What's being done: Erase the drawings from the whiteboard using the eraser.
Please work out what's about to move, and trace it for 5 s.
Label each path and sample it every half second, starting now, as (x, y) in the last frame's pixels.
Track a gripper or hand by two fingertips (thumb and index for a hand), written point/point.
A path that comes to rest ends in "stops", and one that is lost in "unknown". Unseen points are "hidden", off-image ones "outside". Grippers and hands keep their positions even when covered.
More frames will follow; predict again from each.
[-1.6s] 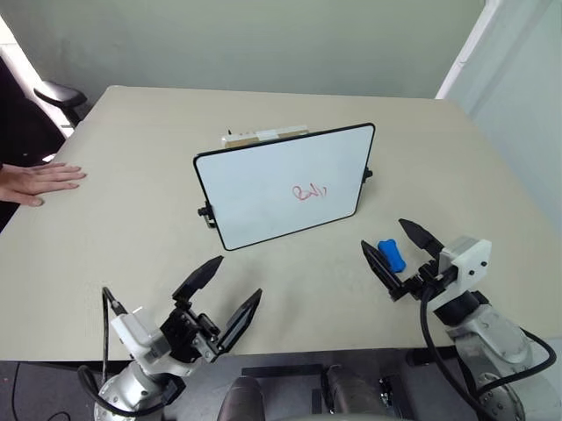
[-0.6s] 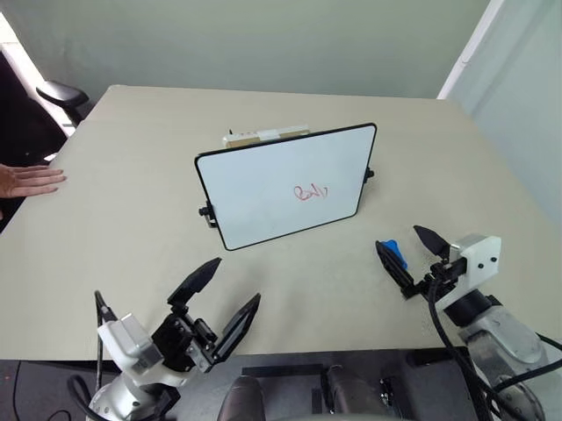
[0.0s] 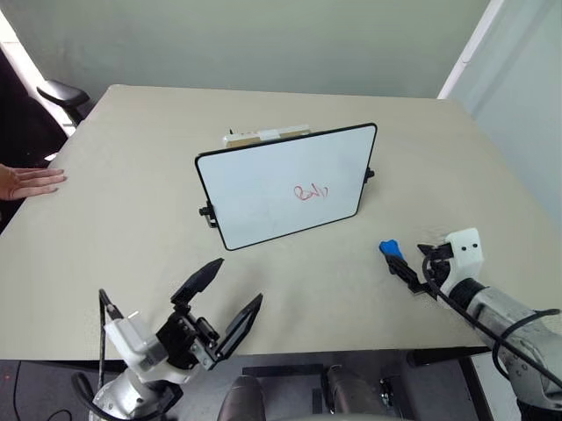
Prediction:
blue eraser: (393, 255) (392, 253) (391, 252) (375, 237) (340, 202) (326, 189) (325, 201) (327, 210) (329, 213) (331, 193) (329, 192)
left gripper: (223, 258)/(262, 294) (224, 258)/(262, 293) (225, 259)/(262, 293) (228, 261)/(265, 294) (231, 263)/(268, 296) (233, 264)/(270, 298) (229, 263)/(266, 297) (230, 264)/(267, 298) (233, 266)/(270, 301) stops
right gripper: (385, 254)/(417, 245) (385, 256)/(411, 247) (385, 258)/(405, 250) (373, 244)/(385, 237) (338, 211)/(351, 202) (325, 197)/(338, 189) (324, 208)/(336, 200) (328, 216)/(339, 208) (330, 219)/(341, 211) (331, 200)/(342, 192) (328, 200)/(340, 192)

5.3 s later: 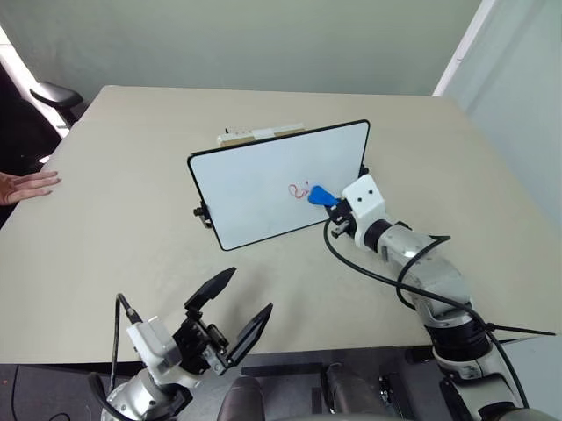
blue eraser: (324, 198) (329, 194) (312, 189) (298, 191) (306, 189) (322, 189) (313, 188) (298, 186) (285, 185) (290, 187) (294, 191)
right gripper: (324, 206)/(335, 197) (329, 201)/(339, 192) (314, 196)/(322, 184) (300, 198)/(308, 184) (308, 195)/(315, 182) (324, 196)/(331, 184) (315, 195)/(323, 182) (301, 193)/(308, 179) (288, 192)/(294, 177) (293, 193)/(298, 179) (297, 197)/(303, 182)
human hand: (0, 223)/(52, 191) (0, 224)/(49, 193) (0, 224)/(50, 192) (0, 224)/(48, 193) (6, 222)/(56, 190) (5, 222)/(56, 190) (1, 225)/(45, 195) (0, 229)/(35, 201) (0, 230)/(30, 204) (0, 229)/(35, 201) (0, 228)/(40, 199)

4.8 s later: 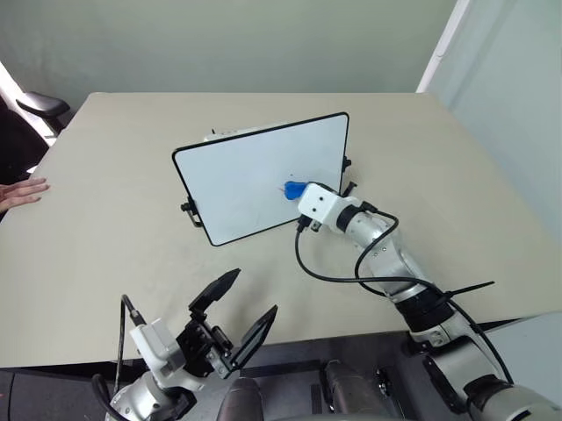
blue eraser: (299, 190) (286, 191) (272, 192) (278, 188) (300, 183) (293, 186) (284, 189) (284, 189) (293, 185) (293, 177) (290, 170)
right gripper: (302, 197)/(308, 182) (290, 197)/(294, 182) (277, 197)/(280, 182) (283, 193)/(285, 178) (303, 189)/(307, 173) (296, 192)/(299, 176) (288, 195)/(291, 178) (288, 195)/(291, 178) (297, 190)/(300, 174) (297, 182)/(300, 165) (296, 175)/(299, 158)
human hand: (0, 228)/(41, 198) (0, 229)/(38, 200) (0, 229)/(35, 201) (0, 228)/(40, 199) (0, 228)/(38, 200) (0, 231)/(29, 204) stops

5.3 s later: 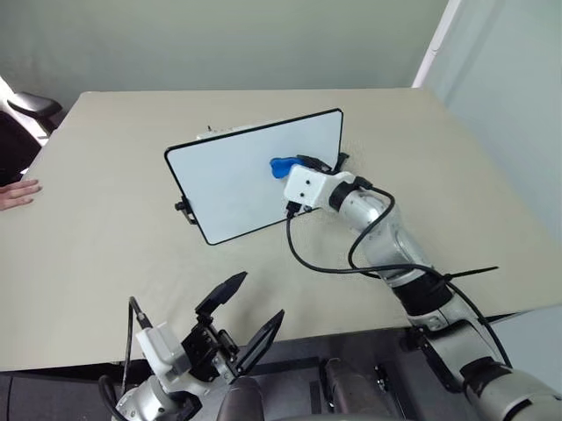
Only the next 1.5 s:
blue eraser: (287, 167) (355, 185) (376, 227) (372, 243)
right gripper: (293, 173)/(297, 155) (357, 194)/(366, 184) (372, 233)/(385, 225) (355, 233)/(383, 223)

